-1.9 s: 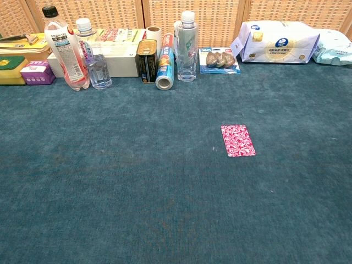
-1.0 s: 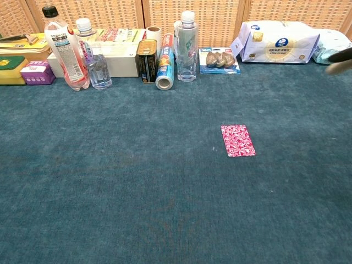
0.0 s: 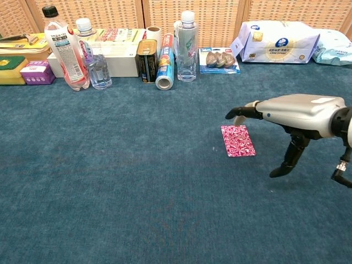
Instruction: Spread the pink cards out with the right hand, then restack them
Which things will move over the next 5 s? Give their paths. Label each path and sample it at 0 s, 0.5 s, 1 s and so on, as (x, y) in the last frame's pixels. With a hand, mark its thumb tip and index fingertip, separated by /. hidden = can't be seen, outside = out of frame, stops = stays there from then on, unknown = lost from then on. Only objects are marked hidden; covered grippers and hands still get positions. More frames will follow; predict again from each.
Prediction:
pink patterned card: (238, 141) (238, 141) (239, 142) (241, 154) (242, 156) (242, 156) (243, 157) (257, 162) (272, 167) (277, 169) (277, 169)
pink patterned card: (238, 141) (238, 141) (238, 141) (238, 141) (238, 141) (238, 141) (239, 141) (244, 144) stops
five-fingered robot hand: (270, 175)/(226, 118) (272, 185)/(228, 128) (275, 197)/(230, 139) (283, 215)/(229, 154) (288, 229)/(225, 164) (277, 210)/(221, 151) (278, 203)/(228, 148) (292, 201)/(244, 150) (310, 204)/(260, 154) (306, 197)/(256, 146) (280, 184)/(238, 138)

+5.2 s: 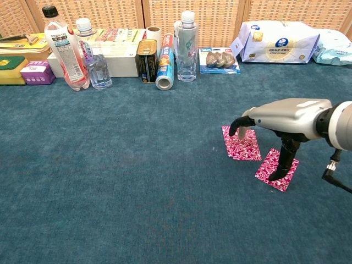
pink patterned card: (244, 145) (240, 143) (227, 145) (202, 155) stops
five-fingered robot hand: (269, 179)/(230, 135) (262, 182)/(226, 140) (240, 188)/(205, 146) (218, 191)/(183, 145) (230, 179)/(190, 134) (261, 179)/(215, 141) (294, 174)/(250, 140) (300, 173)/(259, 142) (299, 184)/(257, 154) (294, 187)/(255, 159) (293, 189)/(259, 163)

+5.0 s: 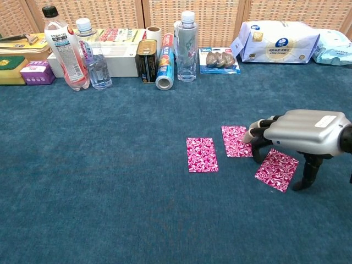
pink patterned card: (277, 169) (279, 171) (281, 173) (273, 165) (230, 157) (205, 156) (196, 155) (198, 152) (201, 153) stops
five-fingered robot hand: (293, 189)/(259, 163) (292, 190)/(262, 165) (293, 190)/(264, 166) (287, 183)/(256, 160) (244, 174)/(213, 153) (219, 170)/(190, 153) (212, 167)/(181, 153) (213, 163)/(183, 152) (216, 162)/(183, 150) (230, 151)/(190, 135) (251, 138)/(205, 118)

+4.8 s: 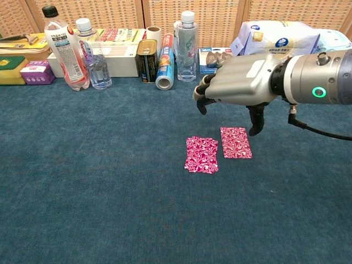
five-fingered robot hand: (250, 135)/(204, 114) (251, 143)/(207, 125) (252, 148)/(211, 132) (255, 148)/(214, 133) (255, 148)/(215, 134) (254, 150)/(215, 136) (253, 151)/(219, 139) (252, 151)/(221, 139) (253, 149)/(224, 137) (254, 145)/(225, 131) (245, 154)/(217, 139)

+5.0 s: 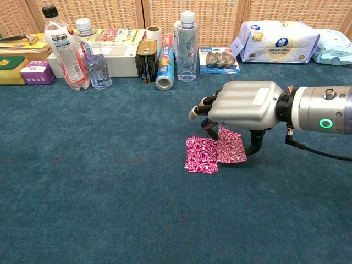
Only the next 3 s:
pink patterned card: (231, 145) (214, 154) (207, 155) (203, 155) stops
five-fingered robot hand: (245, 154)/(217, 139) (229, 162)/(200, 148) (222, 163)/(193, 148) (219, 163)/(187, 148) (221, 154)/(182, 135) (251, 94)/(210, 43) outside

